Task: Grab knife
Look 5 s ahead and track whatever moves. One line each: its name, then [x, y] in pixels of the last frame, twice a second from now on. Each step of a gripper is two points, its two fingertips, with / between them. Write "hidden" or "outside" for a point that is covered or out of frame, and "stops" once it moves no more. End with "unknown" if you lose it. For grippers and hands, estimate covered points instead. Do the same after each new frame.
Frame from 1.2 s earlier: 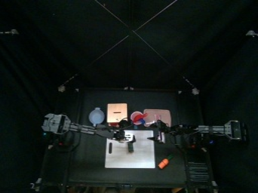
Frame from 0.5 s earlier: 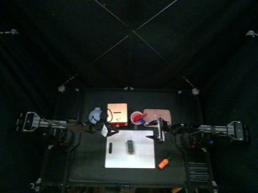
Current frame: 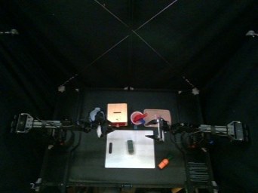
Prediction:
robot's left gripper: [113, 123]/[114, 131] [112, 125]/[113, 132] [112, 123]/[112, 132] [112, 122]/[112, 131] [112, 122]/[112, 131] [112, 120]/[112, 128] [112, 119]/[113, 127] [112, 117]/[113, 125] [112, 116]/[113, 124] stops
robot's right gripper: [147, 137]/[146, 127] [147, 137]/[146, 127] [147, 138]/[146, 128] [147, 136]/[146, 127] [146, 132]/[146, 123] [147, 123]/[150, 114] [149, 118]/[152, 109] [152, 122]/[152, 113] [149, 121]/[148, 112] [145, 120]/[143, 113] [144, 120]/[142, 114]

